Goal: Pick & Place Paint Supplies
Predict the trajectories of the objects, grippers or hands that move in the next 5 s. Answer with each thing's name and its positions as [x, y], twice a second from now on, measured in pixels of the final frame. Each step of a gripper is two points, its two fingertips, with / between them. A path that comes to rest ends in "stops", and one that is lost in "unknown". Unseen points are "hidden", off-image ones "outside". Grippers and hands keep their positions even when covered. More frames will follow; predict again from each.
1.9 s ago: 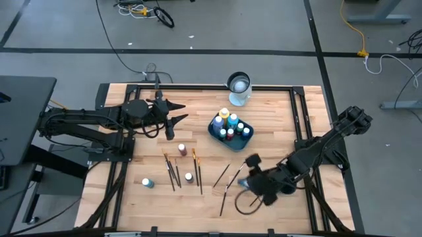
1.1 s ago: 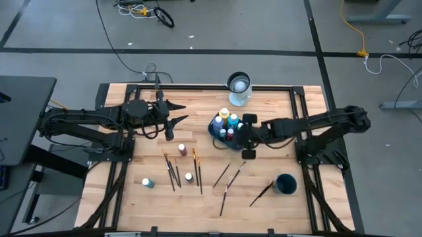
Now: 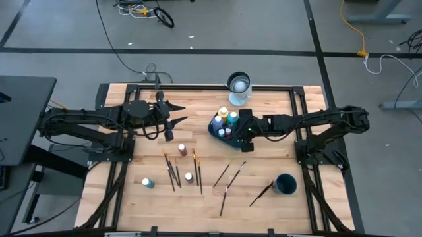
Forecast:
black paint bottle: [189, 178] [189, 178] [189, 178] [189, 178] [189, 178] [189, 178] [189, 177] [189, 176] [205, 154] [237, 140] [245, 137]
robot's left gripper: [185, 108]/[187, 116] [185, 108]/[187, 117] [187, 113]/[188, 122] [186, 115]/[187, 124] [185, 117]/[187, 125] [186, 111]/[187, 120] [186, 115]/[187, 124] [187, 123]/[187, 131] stops
robot's right gripper: [234, 134]/[234, 127] [235, 136]/[234, 130] [234, 135]/[234, 127] [225, 137]/[225, 126] [209, 156]/[205, 145] [193, 173]/[189, 163] [183, 180]/[181, 170] [184, 179]/[183, 174] [201, 154]/[202, 148] [231, 138]/[233, 133] [240, 133]/[243, 129]

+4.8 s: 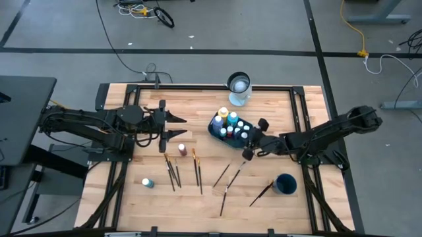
red paint bottle: [183, 149] [183, 149] [183, 149] [183, 149] [183, 149] [183, 149] [184, 149] [186, 149] [187, 148] [204, 144] [221, 140]
robot's left gripper: [187, 121]/[187, 130] [189, 121]/[190, 130] [190, 122]/[191, 130] [189, 125]/[190, 133] [183, 135]/[185, 141] [184, 141]/[185, 148] [184, 143]/[185, 149] [185, 142]/[187, 148] [188, 142]/[189, 147] [207, 133]/[209, 139] [229, 132]/[231, 137]
robot's right gripper: [238, 136]/[240, 131] [242, 133]/[244, 128] [240, 131]/[244, 124] [228, 135]/[229, 126] [227, 141]/[227, 132] [227, 142]/[227, 133] [226, 142]/[227, 133] [226, 142]/[227, 133] [226, 142]/[227, 133] [227, 137]/[228, 128] [245, 135]/[247, 126]

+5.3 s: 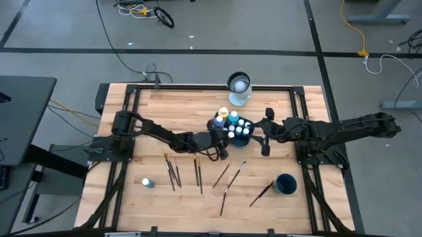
teal paint bottle: [148, 183] [148, 183] [148, 183] [148, 183] [148, 183] hidden hidden hidden hidden [166, 182] [181, 172]
robot's left gripper: [231, 132]/[234, 138] [231, 130]/[233, 137] [233, 129]/[236, 137] [215, 143]/[215, 154] [188, 182]/[186, 192] [150, 179]/[153, 188] [145, 174]/[148, 183] [141, 177]/[144, 187] [144, 178]/[145, 184] [154, 177]/[155, 183] [173, 167]/[173, 173]

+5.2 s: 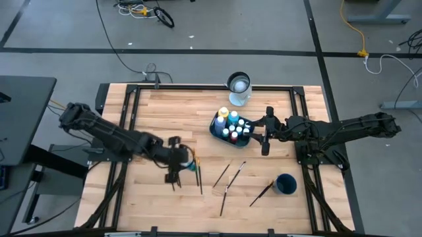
teal paint bottle: [191, 165] [220, 144] [237, 140] [243, 139] hidden [243, 138] stops
robot's left gripper: [186, 160]/[185, 166] [217, 137]/[216, 143] [234, 136]/[232, 142] [236, 139]/[233, 143] [244, 134]/[240, 140] [242, 131]/[240, 139] [216, 123]/[215, 132] [190, 127]/[191, 136] [187, 131]/[188, 139] [189, 128]/[190, 137] [190, 122]/[191, 131]
robot's right gripper: [244, 132]/[246, 124] [244, 132]/[246, 123] [244, 132]/[245, 123] [244, 133]/[245, 124] [244, 133]/[245, 124] [244, 133]/[245, 124] [244, 137]/[244, 128] [239, 141]/[239, 131] [225, 160]/[223, 152] [239, 167]/[237, 160] [245, 165]/[243, 159]

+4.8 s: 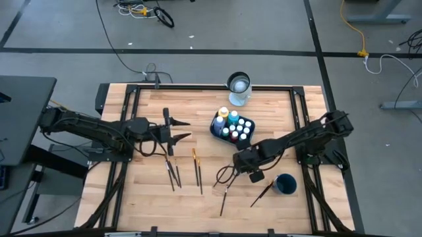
paintbrush with silver ferrule: [236, 174] [236, 174] [236, 175] [236, 175] [234, 173] [246, 178] [237, 171] [220, 165] [206, 160] [204, 158] [204, 153]
white-tipped paintbrush: [224, 201] [224, 201] [224, 201] [223, 201] [219, 202] [214, 202] stops
robot's left gripper: [190, 125]/[191, 134] [190, 121]/[191, 130] [190, 121]/[191, 130] [190, 122]/[191, 131] [190, 122]/[191, 131] [191, 126]/[192, 136] [190, 144]/[186, 153] [194, 134]/[193, 141] [206, 149]/[203, 155] [213, 153]/[211, 158] [212, 153]/[212, 153]
robot's right gripper: [244, 167]/[242, 160] [245, 164]/[243, 159] [246, 164]/[244, 160] [246, 164]/[244, 160] [246, 163]/[246, 163] [264, 166]/[264, 166] [254, 154]/[254, 154] [224, 146]/[224, 146] [211, 143]/[211, 143] [208, 140]/[208, 140] [209, 138]/[208, 138]

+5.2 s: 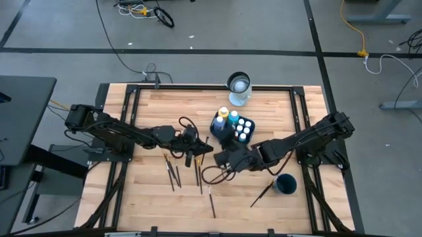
paintbrush with silver ferrule: [204, 151] [205, 147] [205, 144] [205, 142] [205, 142] [205, 141] [219, 146] [253, 164] [277, 183] stops
robot's left gripper: [213, 149]/[213, 150] [213, 144]/[213, 145] [213, 141]/[213, 142] [213, 140]/[213, 141] [213, 140]/[213, 141] [213, 140]/[213, 140] [213, 139]/[213, 144] [212, 139]/[212, 145] [212, 140]/[213, 145] [211, 137]/[212, 143] [212, 136]/[213, 142]
robot's right gripper: [214, 131]/[213, 129] [220, 138]/[221, 135] [215, 135]/[216, 132] [208, 137]/[209, 131] [206, 138]/[207, 130] [202, 134]/[203, 130] [208, 136]/[208, 135] [253, 161]/[252, 161] [278, 189]/[278, 188] [280, 195]/[277, 193] [279, 191]/[276, 188]

